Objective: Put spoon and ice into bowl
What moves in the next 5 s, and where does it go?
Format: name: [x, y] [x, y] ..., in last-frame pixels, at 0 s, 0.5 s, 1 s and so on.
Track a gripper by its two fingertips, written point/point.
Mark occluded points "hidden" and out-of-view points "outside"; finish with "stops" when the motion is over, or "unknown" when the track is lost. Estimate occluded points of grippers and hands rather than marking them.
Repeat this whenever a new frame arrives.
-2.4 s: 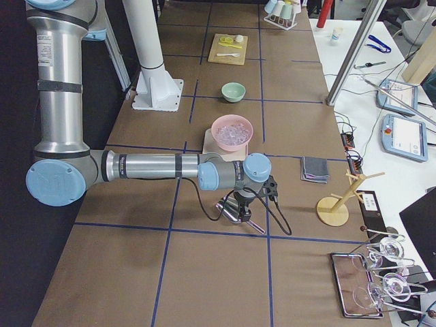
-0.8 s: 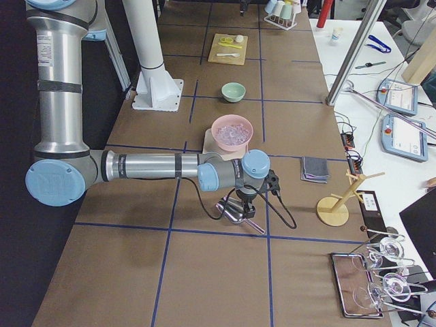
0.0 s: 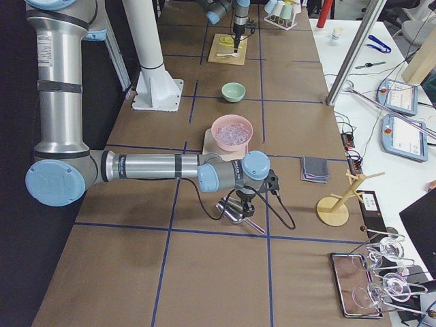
white spoon: [229, 55] [229, 55] [229, 55] [229, 55] [229, 55] [229, 54] [228, 54] [228, 54] [228, 59] [228, 69] [228, 79]
robot's left gripper: [235, 49]/[233, 56] [232, 52]/[231, 59] [229, 53]/[228, 59] [229, 53]/[228, 60] [228, 54]/[228, 60] [228, 56]/[227, 59] [227, 56]/[227, 57] [226, 55]/[226, 56] [225, 63]/[225, 64] [225, 79]/[225, 80] [228, 86]/[227, 87]

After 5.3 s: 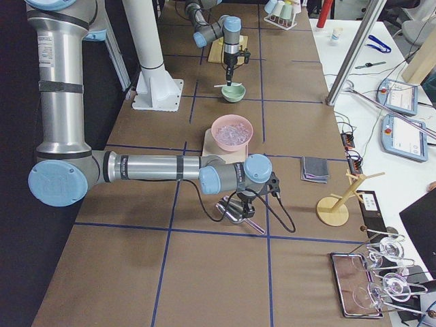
clear ice cube: [234, 138] [234, 138] [234, 138] hidden hidden hidden [234, 138] [234, 138] [234, 135] [233, 127] [232, 108]
robot's left gripper: [228, 87]/[228, 88] [231, 89]/[231, 90] [234, 87]/[233, 91] [241, 70]/[240, 74] [246, 55]/[244, 60] [247, 48]/[245, 52] stops
robot's right gripper: [239, 191]/[245, 212] [239, 191]/[245, 213] [241, 189]/[247, 210] [251, 167]/[254, 187] [249, 136]/[248, 155] [237, 117]/[237, 133] [231, 123]/[233, 135] [231, 128]/[234, 139] [233, 132]/[234, 137] [235, 122]/[236, 126] [234, 94]/[234, 98]

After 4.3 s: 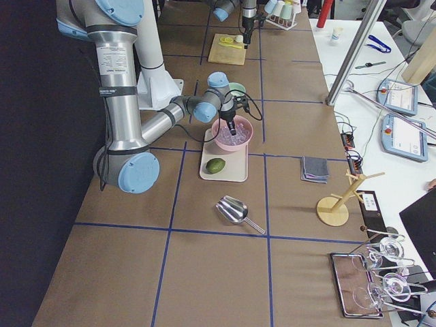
clear ice cube: [234, 134] [232, 115] [231, 97] [231, 89] [232, 92] [234, 93] [235, 94] hidden hidden hidden [235, 94]
robot's left gripper: [247, 47]/[244, 52] [247, 47]/[244, 51] [247, 46]/[244, 51] [247, 46]/[244, 51] [246, 45]/[243, 50] [246, 45]/[243, 49] [246, 43]/[243, 48] [252, 29]/[248, 34] [256, 7]/[251, 12] outside outside
robot's right gripper: [233, 130]/[234, 134] [235, 103]/[236, 107] [232, 85]/[232, 89] [233, 87]/[232, 91] [234, 89]/[233, 93] [234, 85]/[233, 94] [236, 83]/[235, 96] [236, 104]/[236, 119] [239, 139]/[243, 156] [238, 191]/[245, 212] [231, 205]/[239, 228]

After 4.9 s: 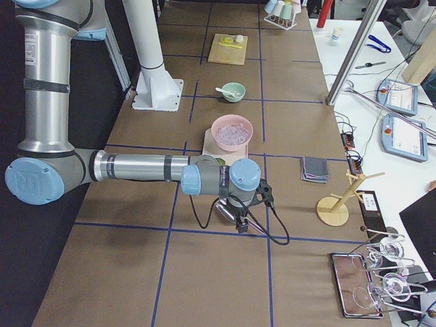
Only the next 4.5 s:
robot's left gripper: outside outside/[244, 1] outside/[241, 3] outside/[241, 3] outside/[241, 3] outside/[242, 3] outside/[241, 4] outside/[242, 5] outside/[242, 5] [244, 1]/[243, 7]

